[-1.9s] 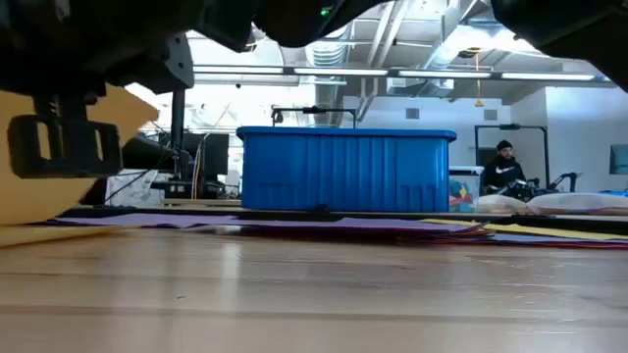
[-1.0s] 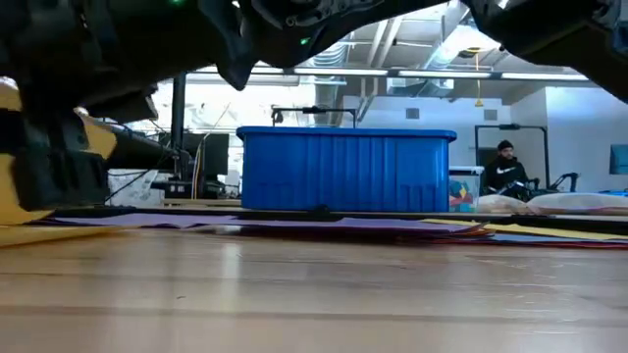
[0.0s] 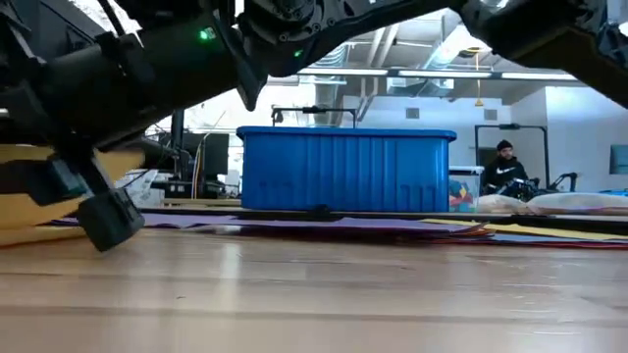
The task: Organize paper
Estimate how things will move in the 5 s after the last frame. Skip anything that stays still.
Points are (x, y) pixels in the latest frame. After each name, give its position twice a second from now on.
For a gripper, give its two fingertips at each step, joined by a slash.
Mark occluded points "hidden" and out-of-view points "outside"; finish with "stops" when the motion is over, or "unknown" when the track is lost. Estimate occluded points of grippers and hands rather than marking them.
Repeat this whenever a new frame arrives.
yellow paper sheet: (25, 186) (30, 204) (36, 223) (39, 233) stops
purple paper sheet: (329, 224) (329, 224) (329, 224) (329, 224) (329, 224) (329, 224) (329, 224) (329, 224) (335, 222) (350, 201) (356, 189)
purple paper sheet: (361, 227) (361, 227) (361, 227) (361, 227) (361, 227) (361, 227) (361, 227) (361, 227) (364, 227) (378, 228) (382, 228)
orange paper sheet: (368, 232) (368, 232) (368, 232) (368, 232) (368, 232) (368, 232) (368, 232) (368, 232) (371, 233) (383, 235) (387, 235)
left gripper: outside outside outside outside outside (207, 89)/(215, 78) (211, 127)/(219, 120) (240, 195)/(247, 190) (265, 233)/(272, 225) stops
right gripper: (0, 186)/(0, 196) (0, 173)/(2, 191) (0, 160)/(4, 186) (29, 133)/(47, 162) (170, 54)/(200, 81) (304, 101)/(316, 113) (382, 174)/(387, 182) (380, 213)/(389, 223) (365, 210)/(378, 219) (353, 186)/(366, 194) (328, 175)/(343, 181)

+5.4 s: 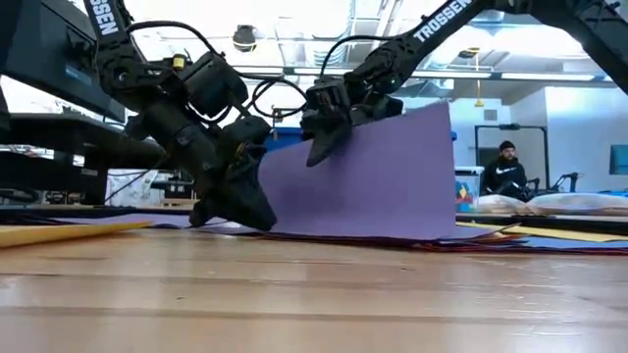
purple paper sheet: (361, 180) (345, 170) (251, 119) (174, 119) (137, 164) (131, 189) (149, 197) (142, 202) (130, 208) (123, 216) (123, 218)
left gripper: (267, 231)/(275, 224) (222, 150)/(229, 144) outside outside outside outside outside outside outside outside (82, 22)/(89, 19)
right gripper: (308, 166)/(324, 171) (320, 146)/(327, 143) (269, 109)/(273, 109) (215, 120)/(218, 121) (184, 155)/(187, 157) (179, 177)/(182, 179) (185, 176)/(188, 178) (188, 179)/(191, 182) (194, 188)/(200, 192) (207, 183)/(219, 191) (250, 130)/(260, 139)

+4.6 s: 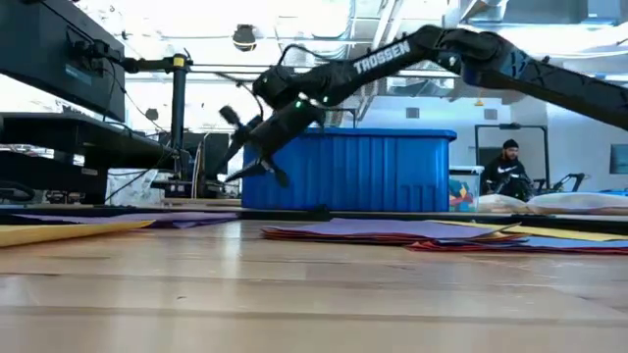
purple paper sheet: (123, 218) (123, 218) (123, 218) (123, 218) (123, 218) (135, 215) (137, 215) (134, 215) (126, 214) stops
left gripper: outside (82, 22)/(89, 19) (71, 169)/(78, 166) (88, 197)/(95, 194) (106, 225)/(112, 222) (117, 223)/(122, 221) (116, 220)/(121, 218) (113, 217)/(118, 215) (105, 217)/(111, 215) (116, 220)/(121, 218) (135, 207)/(141, 204)
right gripper: (214, 174)/(225, 181) (259, 120)/(269, 128) (280, 79)/(289, 81) (283, 82)/(290, 84) (286, 85)/(292, 86) (286, 85)/(292, 86) (289, 88)/(295, 89) (291, 90)/(298, 91) (293, 91)/(300, 92) (293, 91)/(300, 92) (299, 86)/(306, 87)

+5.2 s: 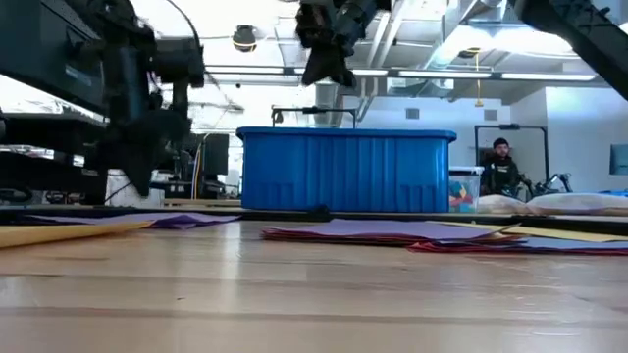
purple paper sheet: (385, 228) (385, 228) (385, 228) (386, 223) (392, 200) (396, 193) (392, 184) (378, 173) (367, 164) (365, 159) (372, 168)
yellow paper sheet: (391, 232) (391, 232) (391, 232) (393, 227) (406, 203) (412, 196) (414, 196) (411, 216) (408, 232) stops
orange paper sheet: (391, 235) (391, 235) (391, 235) (394, 230) (409, 206) (415, 200) (416, 202) (413, 221) (410, 236) stops
left gripper: (141, 196)/(147, 193) (249, 144)/(256, 140) (311, 189)/(318, 184) (314, 234)/(320, 230) (315, 235)/(321, 231) (318, 236)/(325, 232) stops
right gripper: (302, 82)/(309, 83) (391, 76)/(397, 76) (476, 196)/(490, 200) (475, 221)/(492, 227) (464, 213)/(487, 223) (458, 207)/(480, 218) (443, 198)/(467, 214) (423, 185)/(440, 207) (408, 172)/(418, 200) (401, 163)/(411, 193) (385, 149)/(396, 178)

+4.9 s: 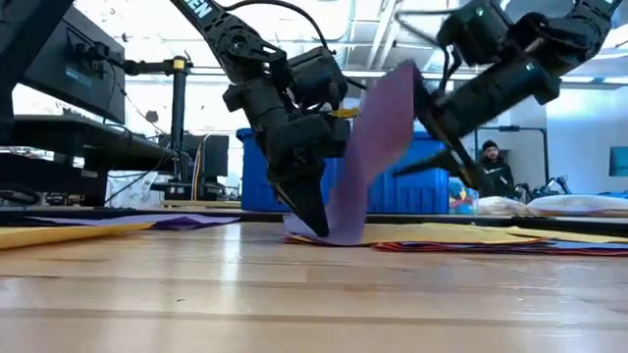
purple paper sheet: (365, 162) (400, 194) (345, 145) (271, 123) (175, 157) (133, 167) (129, 168) (142, 185) (136, 182) (121, 208) (118, 213)
left gripper: (322, 237)/(329, 233) (323, 234)/(328, 230) (257, 130)/(263, 125) (199, 55)/(204, 50) (170, 26)/(176, 22) (160, 22)/(166, 17) (159, 21)/(165, 16) (158, 23)/(164, 18) (151, 27)/(157, 22) (149, 27)/(155, 22) (188, 71)/(194, 67)
right gripper: (385, 143)/(392, 176) (387, 172)/(410, 190) (355, 122)/(365, 131) (294, 99)/(297, 103) (197, 125)/(200, 129) (164, 146)/(167, 150) (169, 159)/(172, 163) (178, 179)/(181, 183) (191, 172)/(196, 177) (196, 178)/(212, 189) (272, 176)/(293, 186)

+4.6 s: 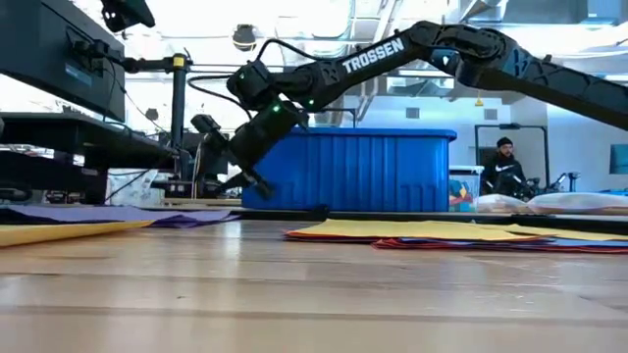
yellow paper sheet: (408, 232) (408, 232) (408, 232) (408, 232) (406, 232) (414, 229) (427, 222) (416, 217) (414, 212) (415, 210) (422, 214)
orange paper sheet: (410, 236) (410, 236) (410, 236) (410, 236) (408, 236) (418, 234) (438, 230) (439, 230) (437, 233) stops
left gripper: (149, 27)/(155, 23) (198, 82)/(204, 78) (247, 137)/(252, 133) (292, 194)/(298, 190) (318, 235)/(325, 231) (333, 237)/(340, 233) (343, 238)/(350, 234) stops
right gripper: (197, 179)/(215, 191) (290, 176)/(312, 184) (384, 172)/(410, 177) (467, 181)/(497, 185) (485, 223)/(517, 228) (465, 218)/(499, 224) (448, 200)/(486, 205) (434, 189)/(478, 197) (418, 179)/(457, 193) (406, 175)/(437, 193) (404, 190)/(431, 209)

